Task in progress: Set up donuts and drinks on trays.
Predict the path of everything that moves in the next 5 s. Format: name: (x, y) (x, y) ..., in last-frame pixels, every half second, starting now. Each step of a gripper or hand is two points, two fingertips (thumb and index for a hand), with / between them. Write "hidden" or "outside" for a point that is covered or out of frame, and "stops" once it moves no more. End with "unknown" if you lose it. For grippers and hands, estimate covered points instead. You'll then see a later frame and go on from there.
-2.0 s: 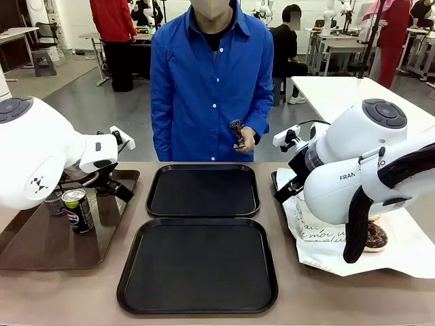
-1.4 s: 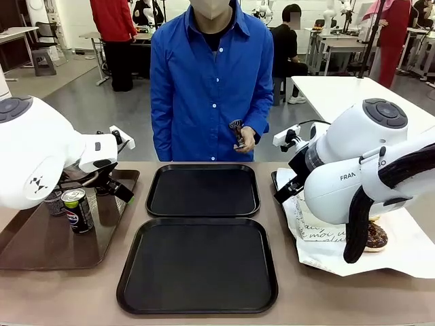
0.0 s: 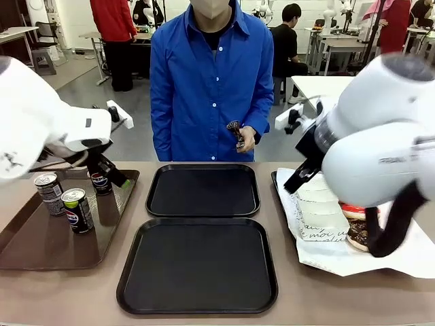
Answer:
metal tongs: (237, 134) (236, 134) (235, 134) (235, 135) (234, 136) (242, 137) (265, 137) (288, 137) (350, 158) (347, 166) (344, 161)
hand on the left: outside outside outside outside outside outside outside outside outside (167, 164)/(162, 168) (188, 142)/(184, 147)
hand on the right: (241, 132)/(237, 147) (240, 132)/(237, 147) (240, 132)/(236, 146) (239, 132)/(235, 147) (238, 133)/(235, 148) (246, 133)/(244, 149) (267, 132)/(269, 148) (289, 132)/(294, 148) (343, 143)/(358, 149) (344, 156)/(357, 163) (342, 151)/(354, 156)
robot's left gripper: (126, 185)/(105, 167) (95, 181)/(72, 158) (101, 182)/(79, 162) (68, 145)/(58, 154) (4, 105)/(20, 140) outside outside stops
robot's right gripper: (309, 172)/(287, 191) (368, 156)/(341, 184) (353, 159)/(326, 184) (382, 173)/(368, 164) (421, 186)/(429, 156) outside stops

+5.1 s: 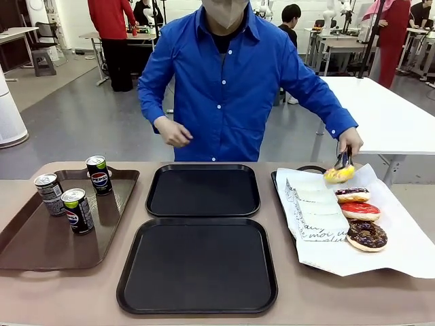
yellow glazed donut: (339, 175) (347, 132) (334, 128) (281, 130) (229, 131) (205, 136) (218, 197) (231, 253) (234, 277) stops
white paper donut holder: (307, 190) (307, 189) (307, 189) (266, 170) (226, 151) (206, 147) (219, 209) (232, 263) (236, 283) stops
metal tongs: (344, 160) (346, 130) (335, 126) (297, 127) (259, 127) (256, 121) (276, 123) (282, 130) (280, 130) (267, 127) (255, 123)
hand on the left: (192, 137)/(188, 143) (263, 164)/(265, 171) (286, 177)/(292, 185) (248, 158)/(252, 166) (209, 138)/(212, 146) (190, 136)/(191, 143) (201, 192)/(201, 210) (211, 222)/(209, 245) (211, 217)/(209, 235) outside outside
hand on the right: (341, 150)/(353, 154) (339, 125)/(351, 131) (330, 121)/(341, 132) (298, 120)/(305, 131) (267, 119)/(268, 130) (264, 117)/(263, 131) (275, 120)/(273, 137) (275, 124)/(274, 140) (272, 125)/(271, 141) (261, 123)/(260, 139) (250, 122)/(248, 138)
robot's left gripper: outside (3, 114)/outside (49, 143)/(26, 160) (65, 164)/(36, 173) (65, 170)/(36, 176) (67, 171)/(38, 176) (88, 183)/(54, 182) (83, 194)/(48, 194) (89, 199)/(54, 199) (87, 207)/(67, 207) (86, 207)/(72, 206)

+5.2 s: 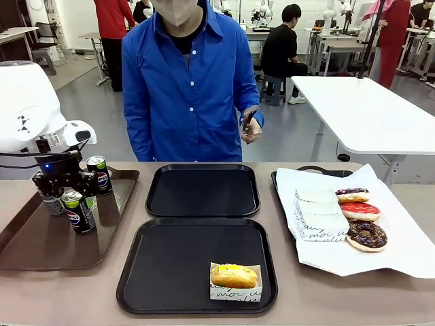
black Pepsi can: (78, 211) (72, 194) (63, 175) (73, 173) (102, 193) (146, 250) (156, 249) (167, 248) stops
dark purple glazed donut: (352, 196) (352, 196) (352, 196) (352, 196) (352, 196) (352, 196) (352, 196) (352, 196) (351, 196) (344, 183) (270, 151)
white paper donut holder: (316, 202) (316, 202) (316, 202) (316, 202) (303, 196) (246, 171) (213, 159) (181, 147) (180, 143) (186, 145) (195, 148)
metal tongs: (250, 122) (259, 124) (276, 125) (291, 124) (301, 125) (317, 134) (346, 148) (375, 161) (381, 166) (367, 158) (300, 141)
hand on the left: outside (162, 157)/(157, 162) (194, 154)/(191, 160) (250, 165)/(251, 172) (285, 178)/(289, 188) (233, 159)/(233, 173) (206, 146)/(202, 156) (179, 133)/(171, 139) (179, 130)/(169, 134) (182, 132)/(174, 137) (188, 133)/(181, 139)
hand on the right: (246, 121)/(244, 137) (254, 124)/(252, 139) (265, 124)/(264, 138) (278, 122)/(274, 136) (289, 122)/(283, 135) (306, 129)/(303, 141) (343, 136)/(349, 150) (380, 144)/(395, 158) (384, 158)/(394, 170) (372, 141)/(381, 151) (309, 131)/(311, 141)
robot's left gripper: (79, 207)/(79, 207) (86, 193)/(64, 192) (72, 160)/(48, 160) (73, 163)/(49, 163) (117, 184)/(95, 179) (159, 251)/(139, 241) (176, 250)/(157, 242) (180, 245)/(157, 235) (181, 238)/(150, 224) (181, 243)/(148, 225) (180, 242)/(147, 225)

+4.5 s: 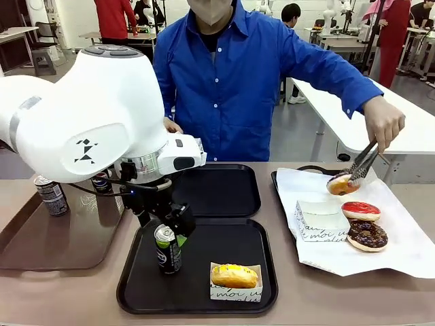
dark purple glazed donut: (344, 183) (270, 151) (210, 126) (203, 133) (199, 138) (207, 152) (225, 180) (233, 192) stops
white paper donut holder: (186, 145) (195, 148) (202, 149) (201, 149) (200, 149) (209, 163) (225, 188) (232, 199) stops
metal tongs: (367, 158) (300, 141) (245, 127) (239, 129) (236, 125) (259, 122) (269, 122) (269, 123) (263, 130) (259, 126) (259, 124)
hand on the left: (182, 132)/(174, 137) (188, 133)/(181, 139) (193, 134)/(187, 141) (191, 133)/(186, 141) (189, 132)/(185, 142) (193, 148)/(193, 158) (208, 176)/(212, 187) (193, 163)/(194, 172) (160, 161)/(156, 165) outside outside
hand on the right: (372, 141)/(381, 151) (309, 131)/(311, 141) (258, 122)/(254, 133) (250, 123)/(245, 134) (248, 121)/(244, 132) (265, 124)/(259, 138) (267, 124)/(264, 139) (263, 125)/(259, 139) (251, 129)/(247, 141) (247, 126)/(243, 139) (247, 125)/(242, 138)
robot's left gripper: (181, 243)/(148, 225) (180, 242)/(147, 225) (181, 242)/(147, 225) (179, 210)/(144, 199) (124, 136)/(86, 137) (75, 125)/(32, 130) (51, 121)/(5, 129) (55, 122)/(9, 130) (49, 142)/(4, 148) (43, 154)/(2, 157) (48, 162)/(10, 166)

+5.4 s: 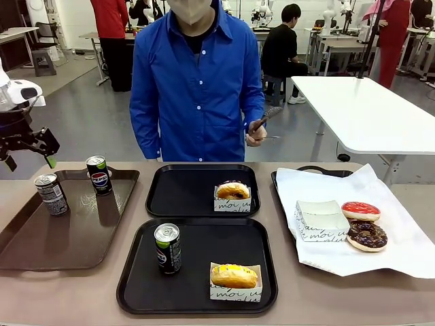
black Pepsi can: (52, 195) (52, 195) (52, 195) (52, 195) (52, 195) (52, 195) (49, 194) (45, 185) (54, 175) (90, 177) (126, 180)
red glazed donut: (360, 211) (360, 211) (360, 211) (360, 211) (360, 211) (360, 211) (360, 211) (358, 211) (333, 201) (280, 173) (227, 146)
white paper donut holder: (319, 214) (319, 214) (319, 214) (314, 209) (287, 195) (189, 153) (175, 150) (173, 147) (177, 148) (189, 150) (200, 153)
metal tongs: (264, 125) (276, 127) (284, 127) (289, 127) (296, 129) (307, 139) (357, 170) (369, 187) (345, 180) (302, 160) (259, 139)
hand on the left: (160, 161)/(155, 165) (187, 146)/(183, 151) (245, 160)/(250, 171) (283, 182)/(288, 198) (273, 182)/(272, 200) (179, 143)/(173, 157) (170, 136)/(161, 149) (170, 133)/(161, 145) (173, 134)/(165, 146) (180, 137)/(175, 148) (187, 140)/(186, 150)
hand on the right: (251, 126)/(247, 139) (262, 128)/(258, 139) (267, 128)/(264, 139) (270, 127)/(267, 139) (277, 127)/(273, 140) (292, 133)/(286, 146) (343, 155)/(357, 161) (362, 172)/(379, 181) (342, 170)/(355, 180) (305, 150)/(310, 162) (267, 131)/(265, 143)
robot's left gripper: (52, 166)/(16, 169) (52, 166)/(16, 170) (61, 173)/(27, 175) (60, 180)/(28, 180) (62, 189)/(30, 190) (53, 192)/(47, 192) (55, 191)/(46, 191) (59, 180)/(38, 181) (49, 169)/(26, 169) (75, 161)/(53, 161) (139, 170)/(121, 168)

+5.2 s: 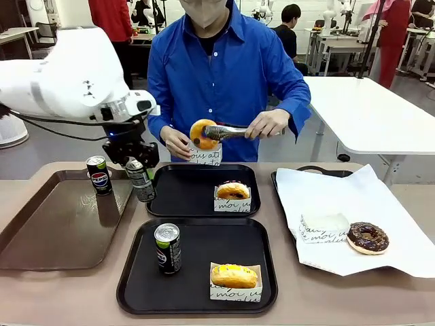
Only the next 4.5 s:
black Pepsi can: (141, 181) (146, 188) (30, 165) (38, 166) (42, 167) (42, 167) (51, 163) (94, 145) (126, 139) (43, 158)
red glazed donut: (205, 134) (211, 144) (230, 205) (232, 223) (233, 234) stops
white paper donut holder: (205, 154) (213, 153) (231, 216) (232, 230) (233, 239) stops
metal tongs: (242, 131) (249, 126) (280, 100) (280, 102) (274, 103) (259, 104) (256, 104) (274, 106) (290, 107) (297, 109)
hand on the left: (190, 141)/(190, 151) (196, 143)/(197, 151) (212, 199)/(213, 215) (206, 187)/(206, 199) (188, 159)/(186, 168) (160, 161)/(157, 165) outside outside (249, 163)/(251, 171) (308, 216)/(315, 233)
hand on the right: (252, 124)/(247, 136) (261, 122)/(256, 134) (288, 110)/(283, 122) (284, 112)/(278, 123) (274, 114)/(267, 123) (256, 112)/(250, 123) (253, 112)/(248, 123) (267, 113)/(263, 125) (281, 114)/(277, 126) (285, 112)/(283, 124)
robot's left gripper: (151, 177)/(134, 175) (156, 185)/(139, 182) (48, 161)/(27, 157) (54, 166)/(34, 161) (54, 164)/(35, 159) (54, 164)/(35, 159) (57, 163)/(38, 158) (108, 133)/(91, 128) (134, 137)/(118, 132) (53, 157)/(37, 151)

